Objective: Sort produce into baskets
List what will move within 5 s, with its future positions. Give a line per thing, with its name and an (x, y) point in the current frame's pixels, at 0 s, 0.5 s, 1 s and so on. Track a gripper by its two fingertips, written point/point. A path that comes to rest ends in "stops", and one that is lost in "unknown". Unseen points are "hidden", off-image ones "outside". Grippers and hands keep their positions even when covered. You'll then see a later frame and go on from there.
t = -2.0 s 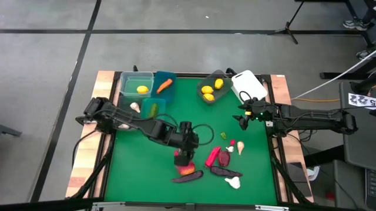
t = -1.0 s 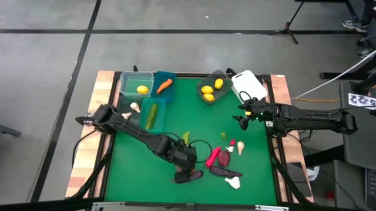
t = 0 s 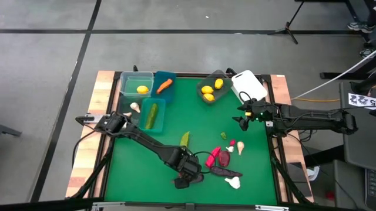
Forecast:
red-yellow apple: hidden hidden hidden hidden hidden (241, 75) (245, 79) (250, 85) (254, 90) stops
robot's left gripper: (184, 161)/(185, 176) (187, 159)/(189, 172) (196, 143)/(197, 157) (216, 106)/(217, 119) (232, 78)/(236, 89) (237, 70)/(243, 79) (236, 71)/(243, 78) (235, 70)/(243, 79) (239, 81)/(243, 90) (217, 107)/(215, 124) (227, 139)/(218, 152)
robot's right gripper: (232, 117)/(237, 109) (232, 117)/(237, 109) (232, 109)/(238, 101) (250, 92)/(257, 86) (253, 91)/(259, 85) (253, 91)/(260, 85) (253, 91)/(260, 85) (252, 92)/(259, 85) (250, 96)/(257, 88) (248, 101)/(253, 92) (247, 103)/(251, 95)

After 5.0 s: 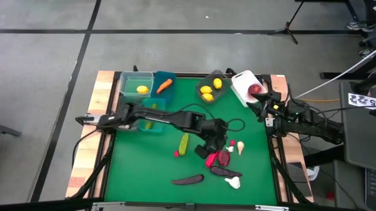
dark red onion: (224, 158) (224, 158) (224, 158) (224, 158) (224, 158) (224, 158) (225, 158) (226, 158) (227, 154) (241, 131) (244, 108)
robot's left gripper: (227, 139)/(218, 152) (232, 149)/(220, 158) (234, 153)/(221, 160) (233, 155)/(220, 161) (231, 156)/(218, 162) (231, 156)/(219, 162) (230, 156)/(221, 161) (231, 155)/(223, 160) (232, 150)/(226, 156) (243, 124)/(239, 131) (246, 96)/(243, 103)

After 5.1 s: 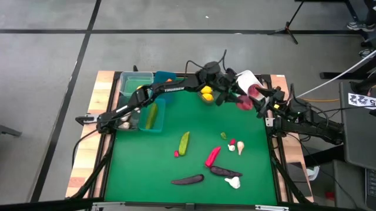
dark red onion: (244, 103) (245, 94) (245, 77) (244, 75) (244, 74) (243, 72) (244, 74) (246, 76) (246, 77) (247, 79) (248, 81)
robot's left gripper: (246, 95)/(243, 101) (246, 87)/(243, 93) (245, 70)/(243, 76) (244, 65)/(243, 71) (242, 66)/(241, 72) (241, 66)/(239, 71) (242, 68)/(240, 74) (243, 69)/(242, 75) (244, 71)/(241, 77) (245, 73)/(242, 80) (245, 75)/(243, 82)
robot's right gripper: (249, 97)/(256, 89) (264, 81)/(274, 79) (261, 84)/(270, 80) (258, 88)/(265, 82) (259, 89)/(264, 82) (257, 91)/(262, 83) (257, 91)/(262, 84) (254, 93)/(258, 83) (252, 92)/(257, 81) (250, 90)/(257, 78) (251, 87)/(258, 76)

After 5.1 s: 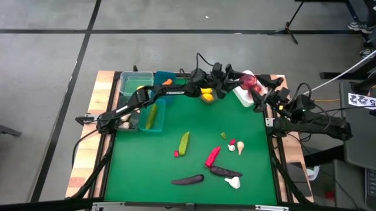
robot's left gripper: (245, 75)/(243, 82) (246, 76)/(243, 83) (246, 75)/(243, 82) (246, 75)/(243, 83) (242, 73)/(238, 81) (238, 79)/(235, 84) (239, 92)/(233, 100) (218, 103)/(214, 116) (202, 116)/(199, 131) (193, 127)/(194, 141) (181, 124)/(188, 134)
robot's right gripper: (250, 87)/(257, 76) (245, 87)/(252, 76) (246, 85)/(252, 77) (246, 85)/(252, 77) (246, 85)/(252, 77) (252, 80)/(261, 77) (250, 82)/(259, 80) (242, 80)/(251, 77) (238, 78)/(249, 74) (238, 97)/(239, 87) (241, 104)/(242, 94)

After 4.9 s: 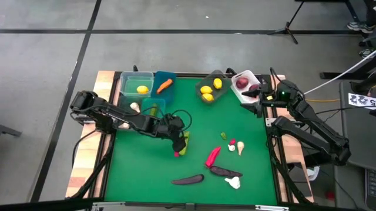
light green cucumber: (184, 144) (184, 144) hidden hidden hidden hidden hidden hidden (156, 115) (157, 116) (159, 118)
small red radish: (176, 154) (176, 154) (164, 156) (155, 158) stops
robot's left gripper: (182, 126)/(188, 137) (181, 131)/(189, 140) (181, 137)/(190, 144) (181, 138)/(189, 144) (183, 139)/(187, 142) (186, 132)/(190, 136) (158, 97)/(164, 99) (158, 104)/(163, 105) (158, 106)/(163, 106) (158, 107)/(163, 108) (162, 108)/(167, 109)

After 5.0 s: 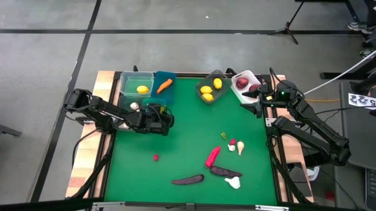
small red radish: (156, 158) (156, 158) (156, 158) (156, 158) hidden (156, 158) (156, 158) (155, 157) (156, 153) (163, 139) (174, 114)
robot's left gripper: (162, 108)/(167, 109) (159, 106)/(169, 109) (171, 127)/(176, 137) (165, 148)/(168, 158) (157, 150)/(162, 159) (157, 151)/(162, 159) (157, 152)/(163, 159) (157, 153)/(161, 157) (158, 153)/(161, 157) (165, 139)/(169, 141) (180, 112)/(184, 115)

